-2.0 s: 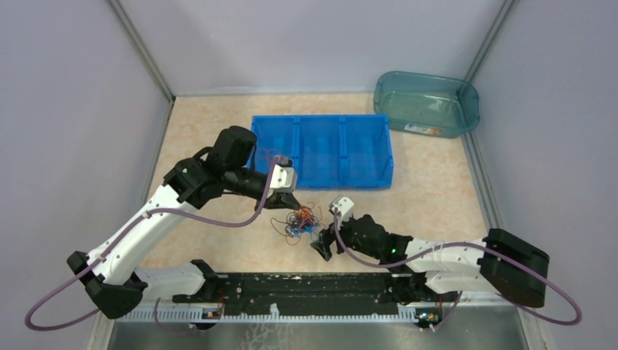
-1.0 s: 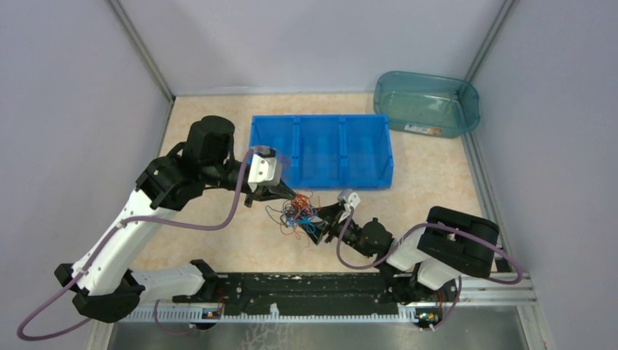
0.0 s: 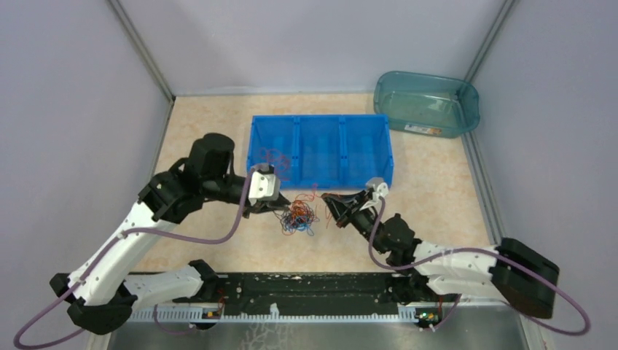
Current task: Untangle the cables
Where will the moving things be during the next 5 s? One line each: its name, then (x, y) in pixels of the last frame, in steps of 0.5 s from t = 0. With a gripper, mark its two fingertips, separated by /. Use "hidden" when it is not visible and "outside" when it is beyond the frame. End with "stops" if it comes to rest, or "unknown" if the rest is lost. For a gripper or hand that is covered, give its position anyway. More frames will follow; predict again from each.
orange cable: (307, 207) (319, 224) (314, 223) (305, 224) (300, 211) (294, 199) (292, 190) (291, 187) (291, 186) (289, 183) (286, 178)
orange cable: (298, 213) (318, 235) (314, 236) (302, 245) (299, 240) (295, 235) (296, 232) (305, 234) (308, 224) (308, 227) (307, 234)
blue cable: (299, 221) (319, 239) (317, 240) (302, 248) (299, 243) (295, 238) (292, 231) (297, 237) (304, 224) (305, 228) (304, 236)
black cable: (295, 219) (315, 236) (312, 237) (303, 248) (299, 245) (295, 242) (296, 236) (308, 238) (310, 227) (309, 231) (308, 239)
robot's left gripper: (291, 205)/(290, 209) (296, 199)/(295, 232) (308, 201)/(308, 227) (312, 214)/(312, 214) (310, 199)/(310, 199) (308, 196)/(308, 196) (307, 188)/(307, 188) (309, 180)/(309, 180) (308, 180)/(308, 180) (309, 180)/(309, 180) (308, 167)/(308, 167)
robot's right gripper: (323, 193)/(323, 193) (314, 192)/(314, 192) (301, 193)/(302, 193) (296, 192)/(298, 190) (318, 205)/(331, 186) (297, 216)/(308, 198) (286, 209)/(295, 195) (292, 215)/(303, 200) (311, 208)/(322, 192) (286, 216)/(292, 201) (284, 218)/(286, 211)

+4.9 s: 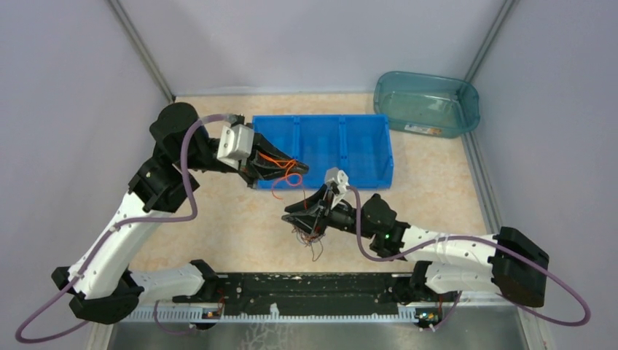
orange cable: (288, 180) (276, 165) (241, 141) (265, 145) (302, 154) (297, 151) (283, 151) (281, 157) stops
orange cable: (308, 229) (320, 243) (328, 254) (329, 255) (329, 253) (329, 252) (329, 252) (329, 252) (329, 252) (328, 253) (318, 242)
blue cable: (306, 231) (319, 248) (327, 254) (329, 253) (329, 251) (329, 250) (329, 250) (329, 250) (329, 250) (328, 250) (313, 237)
black cable: (309, 235) (320, 248) (327, 257) (329, 257) (330, 255) (330, 254) (330, 254) (330, 254) (330, 254) (329, 254) (319, 246)
robot's left gripper: (308, 170)/(308, 170) (305, 146)/(305, 146) (274, 82)/(274, 82) (290, 103)/(290, 103) (320, 127)/(320, 127) (291, 101)/(291, 101) (276, 108)/(276, 108) (267, 114)/(276, 125) (264, 111)/(277, 132) (264, 139)/(273, 165) (272, 175)/(275, 199)
robot's right gripper: (282, 216)/(284, 209) (300, 226)/(302, 221) (308, 233)/(315, 225) (309, 213)/(321, 203) (329, 200)/(343, 194) (334, 201)/(349, 196) (336, 202)/(350, 197) (334, 200)/(349, 195) (333, 202)/(348, 197) (325, 239)/(336, 233) (318, 234)/(319, 233)

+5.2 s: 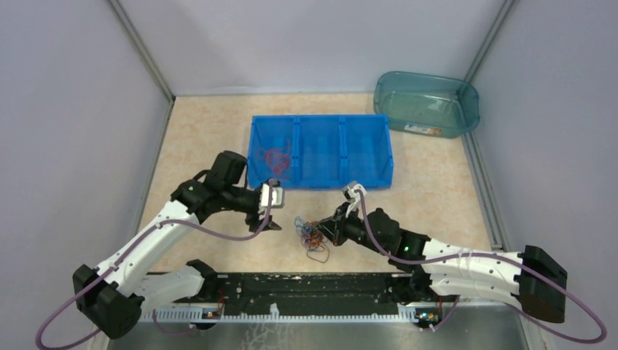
orange cable: (313, 236) (310, 237) (308, 237) (305, 236) (303, 225) (302, 226) (301, 223) (300, 220) (301, 219) (304, 220) (310, 221)
blue cable: (306, 231) (303, 232) (300, 233) (297, 232) (295, 224) (295, 224) (293, 224) (292, 223) (293, 223) (295, 225) (300, 226)
black cable: (314, 242) (311, 242) (309, 242) (307, 241) (304, 232) (304, 233) (299, 234) (295, 235) (295, 235) (302, 236) (312, 236)
robot's left gripper: (284, 205)/(282, 227) (298, 207)/(297, 222) (301, 216)/(298, 230) (300, 219)/(300, 219) (300, 209)/(300, 209) (301, 209)/(301, 209) (303, 207)/(303, 207) (308, 191)/(308, 191) (312, 181)/(312, 181) (309, 159)/(309, 159) (311, 184)/(311, 184)
robot's right gripper: (314, 224)/(314, 224) (306, 222)/(307, 222) (298, 216)/(299, 216) (297, 218)/(299, 215) (312, 213)/(318, 204) (300, 213)/(309, 204) (288, 207)/(298, 197) (292, 207)/(301, 199) (300, 204)/(310, 197) (314, 213)/(325, 208) (326, 204)/(340, 196)

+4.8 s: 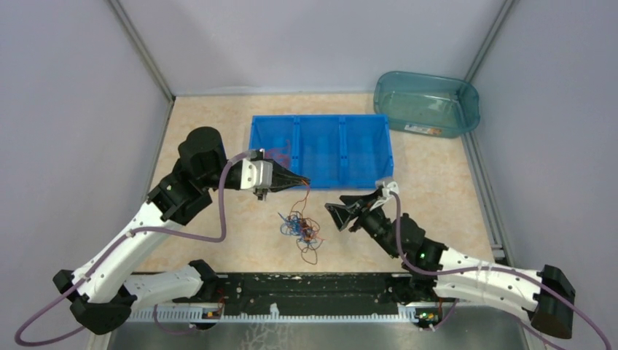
orange cable: (306, 221) (320, 221) (309, 220) (303, 226) (300, 219) (304, 197) (299, 186) (305, 157) (285, 139) (265, 122) (274, 107)
blue cable: (295, 226) (309, 226) (298, 219) (292, 231) (289, 237) (301, 222) (313, 220) (319, 227) (322, 229) (325, 232) (333, 231)
black cable: (306, 237) (324, 234) (308, 233) (301, 244) (293, 247) (302, 228) (315, 225) (320, 230) (323, 231) stops
robot's left gripper: (310, 182)/(310, 182) (311, 185)/(311, 185) (311, 186)/(311, 186) (314, 186)/(314, 186) (318, 175)/(318, 175) (315, 152)/(315, 152) (307, 133)/(307, 133) (291, 105)/(291, 105) (256, 32)/(256, 32) outside (264, 57)/(264, 57)
robot's right gripper: (326, 203)/(339, 196) (311, 201)/(325, 190) (294, 203)/(308, 189) (283, 206)/(297, 193) (277, 211)/(290, 199) (287, 213)/(302, 204) (303, 222)/(316, 215) (312, 223)/(319, 221) (316, 223)/(317, 223) (318, 224)/(319, 223) (319, 218)/(321, 217)

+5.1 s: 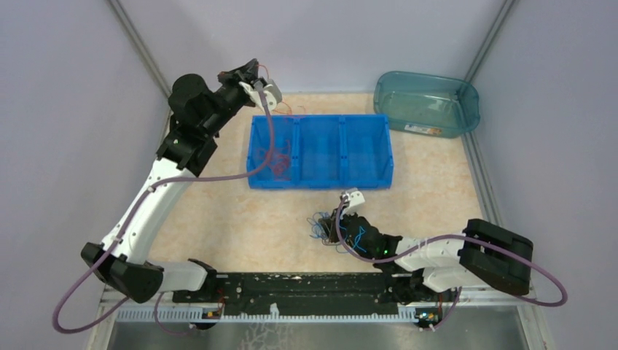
orange cable: (277, 104) (269, 148) (271, 149) (274, 149) (274, 162) stops
blue cable: (335, 231) (336, 232) (336, 231) (336, 231) (336, 231) (332, 229) (326, 226) (324, 224) stops
black cable: (327, 230) (327, 230) (327, 230) (327, 230) (327, 230) (318, 229) (308, 227) stops
robot's left gripper: (258, 61)/(258, 61) (266, 92)/(266, 92) (270, 94)/(270, 94) (276, 95)/(276, 95) (265, 120)/(273, 134) (274, 142)/(278, 166) (300, 199)/(297, 222) (323, 205)/(318, 230) (328, 210)/(326, 226) (327, 212)/(324, 229) (322, 213)/(319, 233)
robot's right gripper: (320, 219)/(322, 218) (321, 220)/(323, 220) (321, 219)/(323, 219) (320, 219)/(322, 218) (320, 219)/(321, 218) (312, 218)/(313, 218) (296, 218)/(297, 217) (293, 215)/(294, 214) (296, 210)/(297, 209) stops

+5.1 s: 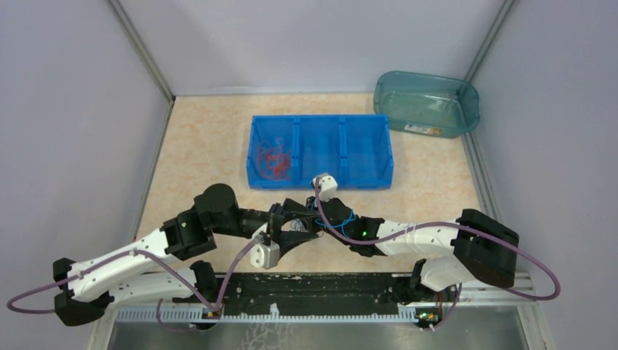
blue cable: (324, 220) (327, 220) (322, 220) (314, 215) (310, 206) (313, 196) (321, 201) (324, 185) (328, 170) (329, 153) (327, 150)
black cable: (305, 225) (309, 226) (316, 230) (314, 225) (310, 218) (308, 216) (320, 239) (309, 239) (307, 233) (311, 225) (315, 222)
robot's left gripper: (322, 216)/(319, 236) (328, 228)/(328, 231) (314, 209)/(314, 209) (301, 155)/(301, 155) (308, 161)/(308, 161) (316, 170)/(316, 170) (316, 166)/(316, 166) (320, 150)/(320, 150) (323, 130)/(323, 130) (309, 111)/(309, 111) (309, 114)/(309, 114)
robot's right gripper: (298, 213)/(299, 213) (299, 213)/(300, 212) (308, 218)/(309, 217) (307, 226)/(318, 219) (313, 224)/(326, 206) (297, 218)/(308, 195) (290, 214)/(292, 205) (293, 221)/(295, 216) (297, 222)/(299, 216) (305, 223)/(315, 210) (301, 212)/(312, 192)

